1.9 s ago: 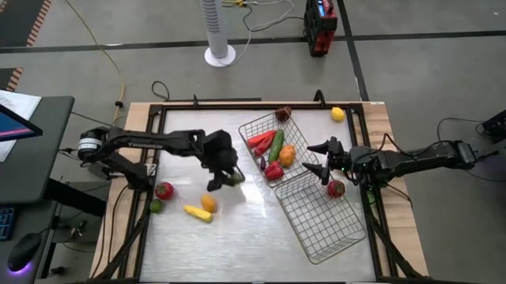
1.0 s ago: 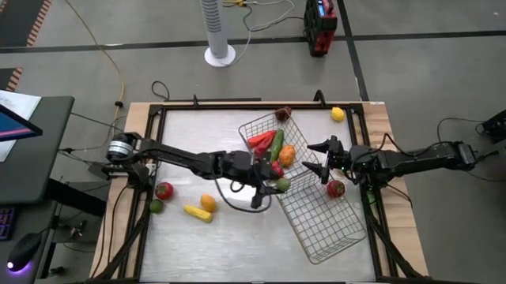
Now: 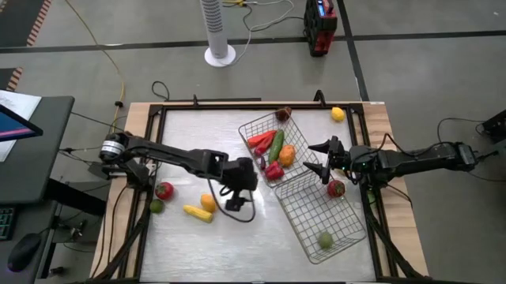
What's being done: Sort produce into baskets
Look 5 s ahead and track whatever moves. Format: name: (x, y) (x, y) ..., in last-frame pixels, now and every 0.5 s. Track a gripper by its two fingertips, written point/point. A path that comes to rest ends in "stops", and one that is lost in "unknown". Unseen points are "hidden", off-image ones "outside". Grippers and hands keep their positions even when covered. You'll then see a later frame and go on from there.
orange mango: (208, 203) hidden hidden hidden hidden hidden hidden hidden (266, 171) (275, 181) (291, 197)
robot's left gripper: (255, 183)/(250, 200) (215, 190)/(212, 206) (207, 188)/(205, 200) (200, 179)/(200, 191) (198, 174)/(203, 185) (196, 173)/(200, 190) (197, 179)/(197, 191) (228, 175)/(228, 186) (266, 167)/(265, 180) (285, 179)/(283, 192) (294, 189)/(290, 204)

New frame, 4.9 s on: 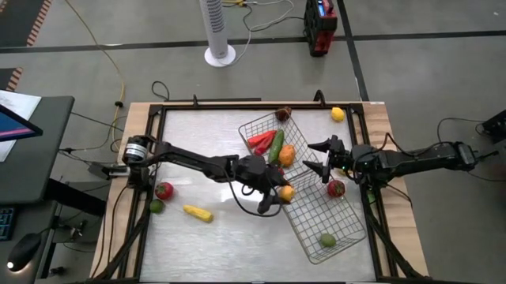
orange mango: (286, 193) (310, 211) (315, 214) stops
small wire basket: (278, 148) (278, 148) (263, 155) (262, 155) (263, 154) (268, 151) stops
dark red long vegetable: (263, 146) (263, 146) (253, 151) (252, 151) (253, 150) stops
green cucumber: (276, 146) (276, 146) (265, 153) (264, 154) (265, 152) (267, 149) stops
orange mottled vegetable: (287, 155) (287, 155) (273, 165) (271, 166) (273, 164) (277, 159) stops
red bell pepper: (274, 171) (274, 171) (255, 177) (254, 177) (257, 175) (264, 173) (268, 172) stops
robot's left gripper: (293, 189)/(291, 203) (276, 187)/(271, 204) (248, 184)/(246, 202) (236, 169)/(236, 188) (233, 162)/(236, 178) (244, 161)/(247, 177) (251, 159)/(253, 176) (238, 182)/(236, 200) (217, 204)/(214, 221) (208, 208)/(204, 224) (206, 207)/(204, 212)

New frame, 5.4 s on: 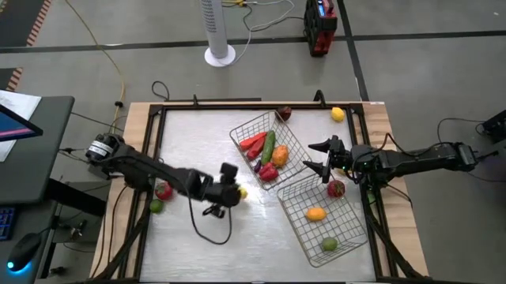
yellow corn cob: (236, 191) (254, 168) (259, 167) (260, 138) (263, 142) stops
red tomato: (164, 191) (164, 191) (164, 191) (164, 191) (164, 191) (164, 191) (164, 191) (164, 191) (164, 190) (164, 190) (184, 190)
robot's left gripper: (238, 186)/(236, 194) (257, 164)/(255, 170) (264, 165)/(261, 172) (265, 132)/(265, 145) (235, 148)/(235, 166) (192, 176)/(197, 190) (172, 184)/(179, 203) (162, 181)/(166, 201) (166, 180)/(169, 201) (161, 181)/(160, 201) (171, 180)/(170, 194)

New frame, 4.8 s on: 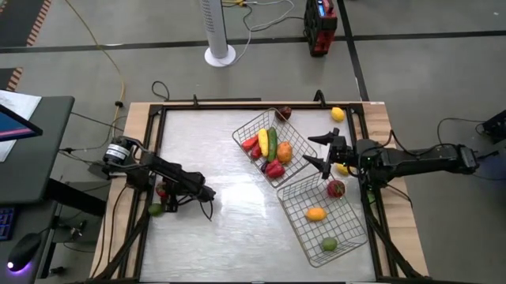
orange mango: (315, 214) (315, 214) (315, 214) (321, 218) (326, 222) (330, 226) (332, 227) stops
red tomato: (164, 189) (213, 192) (261, 194) (280, 197) (298, 200) (313, 203) (310, 206) (308, 208) stops
robot's left gripper: (163, 182)/(162, 196) (205, 174)/(203, 189) (264, 187)/(259, 203) (292, 179)/(289, 197) (297, 187)/(293, 205) (283, 183)/(279, 205) (204, 189)/(208, 206) (164, 204)/(170, 220) (153, 205)/(157, 221) (152, 207)/(154, 217) (174, 203)/(176, 211)
robot's right gripper: (302, 155)/(308, 138) (302, 155)/(308, 138) (302, 155)/(308, 138) (302, 155)/(308, 138) (302, 154)/(308, 138) (302, 154)/(308, 137) (304, 147)/(310, 128) (303, 143)/(311, 125) (299, 145)/(307, 127) stops

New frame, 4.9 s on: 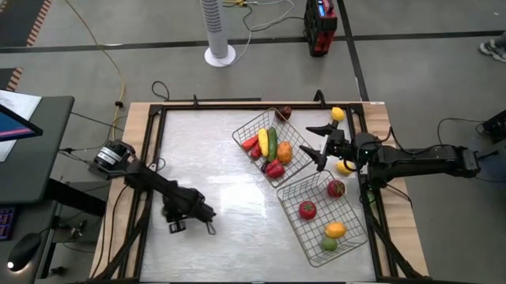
green round fruit: (329, 244) (329, 244) (329, 244) (329, 244) (329, 244) (329, 244) (329, 244) (332, 243) (345, 237) stops
orange mango: (335, 230) (335, 230) (335, 230) (335, 230) (335, 230) (335, 230) (335, 230) (337, 228) (345, 222) (343, 222) (341, 221)
red tomato: (308, 210) (308, 210) (308, 210) (308, 210) (308, 210) (308, 210) (308, 210) (310, 209) (323, 205) (320, 209) (317, 214)
dark green lime: hidden (261, 199) (275, 191) (288, 188) (294, 191) (292, 205) (291, 209) (293, 211) (300, 218) (300, 220) (300, 223)
large wire basket: (322, 219) (322, 219) (322, 219) (322, 219) (322, 219) (322, 219) (322, 219) (324, 218) (334, 215) (333, 217) (332, 220)
robot's left gripper: (165, 207)/(166, 215) (232, 194)/(233, 202) (277, 186)/(277, 195) (290, 178)/(289, 187) (297, 185)/(295, 194) (298, 187)/(292, 203) (291, 181)/(286, 196) (258, 143)/(259, 157) (238, 136)/(240, 151) (239, 136)/(241, 151) (239, 132)/(241, 146)
robot's right gripper: (299, 146)/(306, 128) (299, 146)/(306, 129) (299, 151)/(304, 133) (308, 143)/(316, 126) (309, 143)/(319, 129) (320, 148)/(333, 137) (340, 166)/(351, 151) (341, 172)/(350, 158) (339, 171)/(348, 158) (340, 169)/(349, 156) (328, 190)/(335, 176)

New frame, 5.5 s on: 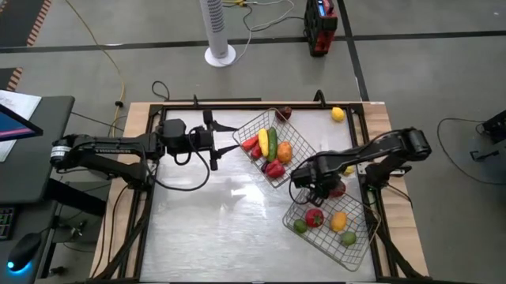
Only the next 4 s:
green round fruit: (348, 238) (337, 239) (327, 239) (323, 239) stops
orange mango: (338, 221) (329, 222) (321, 224) stops
red tomato: (314, 218) (310, 212) (306, 207) stops
dark green lime: (300, 226) (295, 218) (290, 210) stops
large wire basket: (331, 223) (326, 218) (321, 213) stops
robot's left gripper: (239, 130)/(240, 144) (237, 127)/(240, 141) (238, 132)/(239, 146) (239, 137)/(239, 151) (237, 139)/(237, 154) (232, 140)/(231, 154) stops
robot's right gripper: (327, 194)/(333, 186) (328, 182)/(331, 180) (330, 181)/(335, 177) (338, 174)/(350, 167) (344, 162)/(356, 155) (347, 166)/(358, 159) (342, 166)/(352, 158) (347, 170)/(355, 161) (347, 172)/(356, 163)

